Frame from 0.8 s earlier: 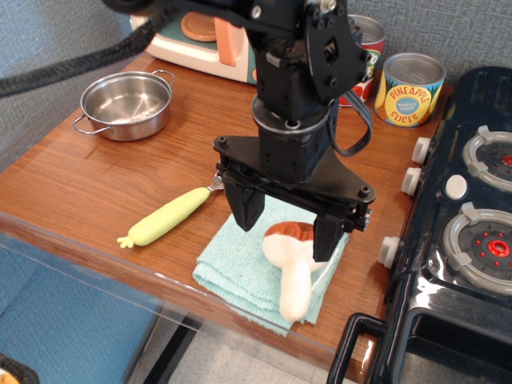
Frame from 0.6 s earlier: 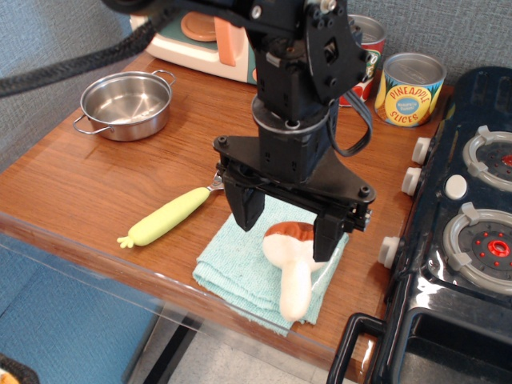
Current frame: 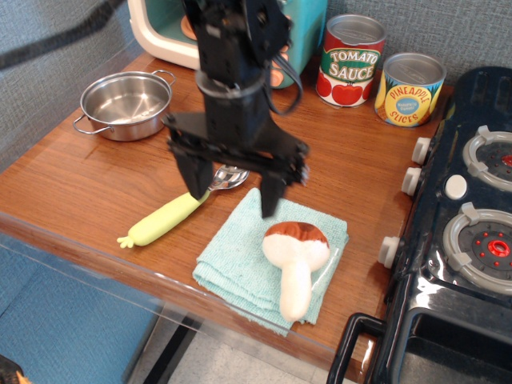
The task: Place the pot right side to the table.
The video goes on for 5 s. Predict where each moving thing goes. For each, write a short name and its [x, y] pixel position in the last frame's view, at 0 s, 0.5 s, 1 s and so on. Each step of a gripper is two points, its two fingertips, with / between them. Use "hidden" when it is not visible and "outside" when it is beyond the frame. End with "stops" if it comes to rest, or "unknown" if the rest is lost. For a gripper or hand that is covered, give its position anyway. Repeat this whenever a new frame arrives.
small steel pot: [126, 106] [126, 106] [126, 106] [126, 106] [126, 106] [126, 114] [144, 105] [206, 72] [302, 94] [317, 136] [316, 143]
black robot gripper: [198, 198]/[267, 217] [172, 142]/[238, 155] [156, 126]/[215, 136] [141, 109]/[191, 117] [142, 113]/[189, 121] [150, 125]/[182, 135] [177, 115]/[193, 127] [246, 78]/[257, 92] [342, 105]/[352, 120] [352, 150]/[364, 165] [349, 156]/[361, 171]

